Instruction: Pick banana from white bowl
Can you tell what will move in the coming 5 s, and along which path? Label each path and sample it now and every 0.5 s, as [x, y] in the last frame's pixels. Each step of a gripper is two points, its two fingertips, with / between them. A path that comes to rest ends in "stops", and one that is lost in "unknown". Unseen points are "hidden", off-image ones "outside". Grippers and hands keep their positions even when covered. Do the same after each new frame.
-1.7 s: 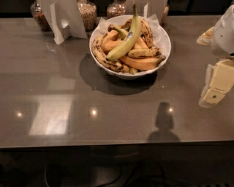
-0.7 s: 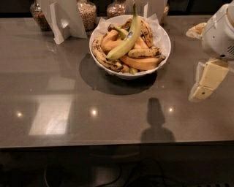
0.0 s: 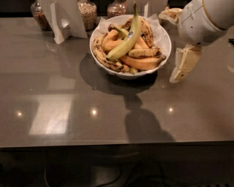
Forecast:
greenish-yellow banana: [129, 40] [129, 40] [129, 40] [129, 40] [129, 40] [129, 40] [129, 40] [129, 40] [129, 40] [128, 41] [125, 42]
robot gripper: [159, 16]/[171, 82] [149, 10]/[162, 72] [140, 4]/[152, 63] [129, 0]/[144, 55] [111, 4]/[137, 46] [116, 17]/[137, 42] [119, 23]/[138, 42] [121, 27]/[141, 44] [122, 28]/[140, 45] [119, 35]/[136, 43] [120, 37]/[134, 43]

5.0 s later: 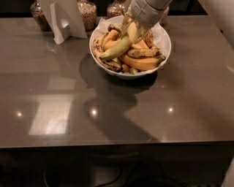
greenish-yellow banana: [125, 42] [127, 39] [128, 38] [128, 39] [128, 39] [127, 39] [127, 40] [126, 41] stops
robot gripper: [120, 37]/[134, 43] [126, 31]/[137, 40] [128, 30]/[138, 39] [128, 31]/[138, 40] [127, 32]/[137, 41] [127, 32]/[136, 41] [126, 33]/[135, 42] [125, 34]/[134, 43] [121, 34]/[132, 44] [118, 35]/[130, 45] [119, 35]/[132, 46]

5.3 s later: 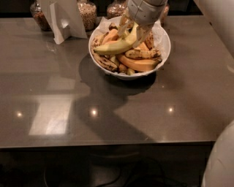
greenish-yellow banana: [125, 41] [125, 41] [125, 41] [125, 41] [125, 41] [124, 41] [125, 41] [122, 40] [114, 33] [109, 29] [109, 28]
robot gripper: [119, 36]/[134, 47] [122, 34]/[139, 46] [125, 31]/[141, 44] [124, 33]/[140, 45] [121, 36]/[137, 48] [122, 37]/[135, 47] [122, 38]/[135, 47] [121, 34]/[134, 45] [114, 26]/[125, 40] [110, 21]/[121, 37] [109, 19]/[121, 35]

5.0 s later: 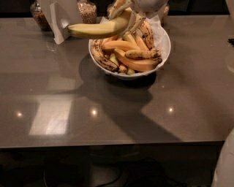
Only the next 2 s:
robot gripper: [109, 19]/[121, 35] [110, 17]/[120, 34] [108, 16]/[118, 33] [105, 19]/[115, 35] [106, 23]/[116, 39]

